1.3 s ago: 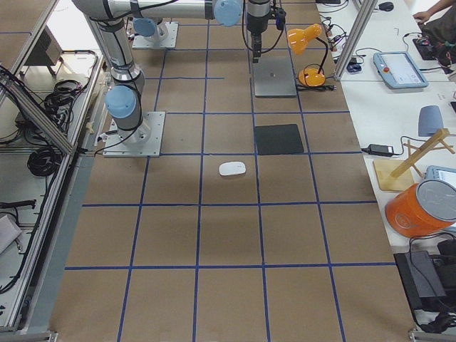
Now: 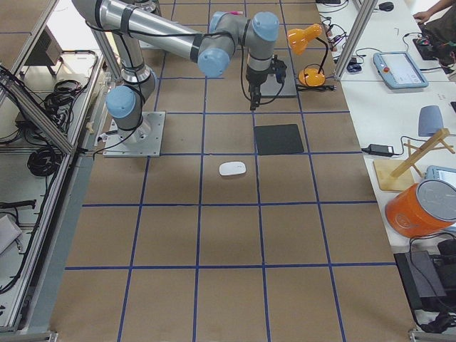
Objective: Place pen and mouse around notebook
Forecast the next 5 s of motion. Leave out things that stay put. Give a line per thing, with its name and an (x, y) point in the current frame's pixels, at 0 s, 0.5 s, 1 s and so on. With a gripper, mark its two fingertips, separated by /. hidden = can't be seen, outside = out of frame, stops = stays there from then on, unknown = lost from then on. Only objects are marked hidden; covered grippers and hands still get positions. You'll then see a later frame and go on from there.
white computer mouse: (232, 169) (232, 169) (232, 169) (232, 169) (231, 167) (247, 155) (270, 138) (277, 135) stops
pink pen: (232, 13) (232, 13) (232, 13) (232, 13) (232, 13) (233, 22) (236, 35) hidden hidden (228, 77) (228, 77)
right gripper: (253, 110)/(254, 105) (238, 158)/(238, 153) (235, 171)/(235, 164) (233, 177)/(234, 169) (232, 175)/(233, 167) (248, 162)/(249, 155) (271, 145)/(272, 137) (278, 140)/(280, 133) (279, 141)/(282, 135) (272, 110)/(275, 105) (259, 88)/(260, 83)
left gripper: outside outside outside (236, 16)/(236, 12) (236, 16)/(236, 13) (238, 23)/(237, 21) (241, 34)/(238, 32) (236, 50)/(233, 49) (229, 69)/(225, 69) (232, 70)/(225, 69) (234, 56)/(225, 54)

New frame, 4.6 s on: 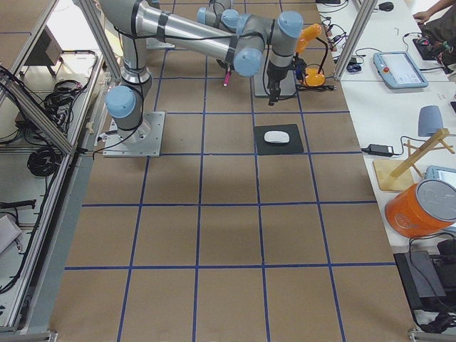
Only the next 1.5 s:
right gripper: (271, 105)/(274, 100) (257, 85)/(258, 80) (247, 68)/(247, 64) (249, 63)/(249, 59)
left gripper: (232, 71)/(225, 69) (234, 53)/(225, 52) (235, 41)/(225, 40) outside

